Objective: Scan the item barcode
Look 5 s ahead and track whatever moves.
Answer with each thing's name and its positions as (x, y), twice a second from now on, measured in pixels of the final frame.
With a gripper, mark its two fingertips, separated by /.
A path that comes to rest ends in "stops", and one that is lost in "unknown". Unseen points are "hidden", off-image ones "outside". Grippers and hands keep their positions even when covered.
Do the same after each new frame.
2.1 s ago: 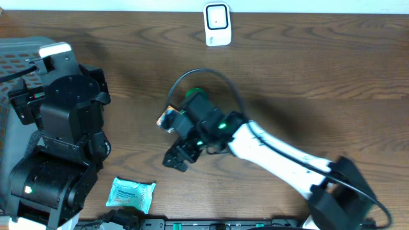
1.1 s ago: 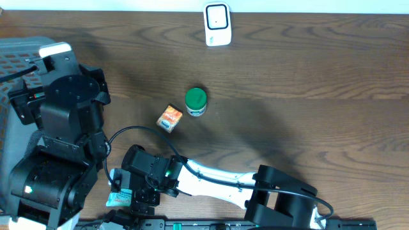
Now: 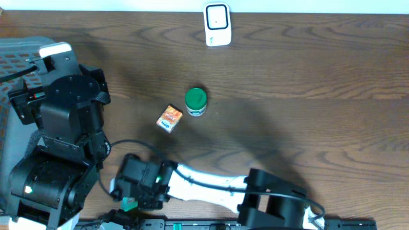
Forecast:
light teal wipes packet: (130, 200) (183, 163) (217, 139) (224, 136) (229, 135) (229, 138) (227, 144) (222, 150) (219, 150) (217, 149) (216, 149)
robot's right gripper: (140, 200)/(140, 200) (189, 161)/(189, 161) (220, 133)/(220, 133) (228, 131)/(228, 131) (228, 125)/(248, 122) (223, 132)/(237, 128) (233, 138)/(233, 138) (224, 129)/(237, 130) (217, 149)/(231, 153) (212, 147)/(224, 152) (219, 150)/(219, 150)

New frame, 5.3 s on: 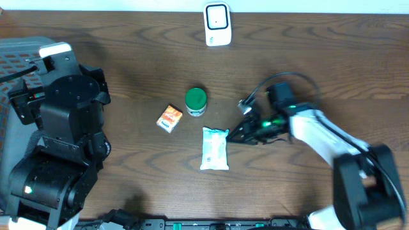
light teal wipes packet: (215, 149) (215, 149) (212, 149) (208, 147) (212, 143) (208, 151) (209, 154) (210, 155) (212, 155) (219, 155) (225, 140)
robot's right gripper: (226, 141)/(226, 141) (218, 150)/(239, 154) (198, 148)/(216, 151) (209, 149)/(209, 149) (216, 143)/(216, 143) (217, 138)/(217, 138) (207, 150)/(224, 150) (198, 154)/(216, 148) (204, 155)/(218, 150) (210, 153)/(211, 153) (225, 131)/(226, 131)

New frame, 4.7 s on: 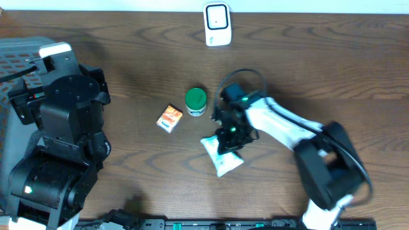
light teal wipes packet: (222, 155) (228, 128) (227, 83) (222, 26) (216, 7) (209, 6) (210, 6) hidden (377, 91) (387, 108) (394, 119)
robot's right gripper: (221, 152)/(222, 152) (229, 126)/(229, 126) (233, 82)/(234, 82) (222, 7)/(223, 7) outside (209, 5)/(210, 4) (212, 7)/(213, 7) (296, 22)/(296, 21) (386, 95)/(386, 95) outside (311, 17)/(336, 27)

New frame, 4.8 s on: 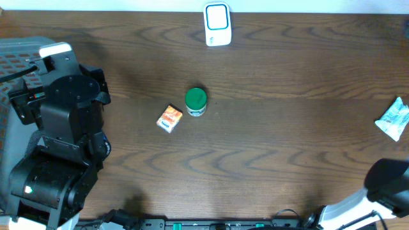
small jar with green lid: (196, 102) (196, 102) (196, 102) (196, 102) (197, 105) (208, 110) (222, 111) stops
robot's right gripper: (392, 16)/outside (220, 54)/(249, 65) (180, 81)/(200, 106) (187, 87)/(204, 113) (191, 96)/(204, 113) (195, 106)/(218, 109) (213, 106)/(243, 106) (212, 99)/(240, 114) (212, 101)/(238, 118) (210, 109)/(232, 127) (213, 111)/(227, 123)

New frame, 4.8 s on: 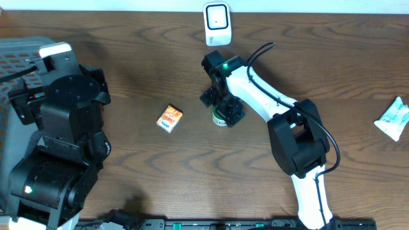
small jar with green lid: (222, 112) (222, 113) (247, 123) (249, 115) (242, 79) (228, 36) (222, 20) (227, 69) (241, 128) (244, 139) (242, 139)
robot's right gripper: (209, 107)/(228, 126) (211, 112)/(227, 122) (234, 125)/(253, 133) (238, 126)/(258, 134) (230, 76)/(248, 79) (216, 37)/(235, 34) (215, 3)/outside (207, 4)/outside (202, 18)/(228, 10) (215, 40)/(246, 31) (221, 85)/(253, 84)

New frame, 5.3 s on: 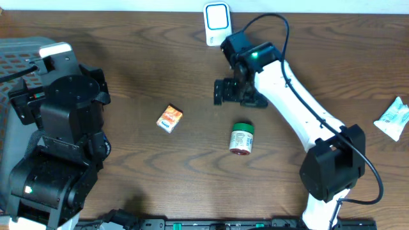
small jar with green lid: (242, 139) (242, 139) (242, 139) (243, 139) (254, 134) (294, 110) (365, 107) (399, 106) hidden hidden hidden
robot's right gripper: (219, 103)/(251, 105) (222, 132)/(255, 134) (231, 145)/(263, 149) (235, 142)/(258, 146) (241, 139)/(259, 141) (291, 105)/(308, 113) (368, 98)/(381, 113) (399, 95)/outside outside outside (404, 40)/outside

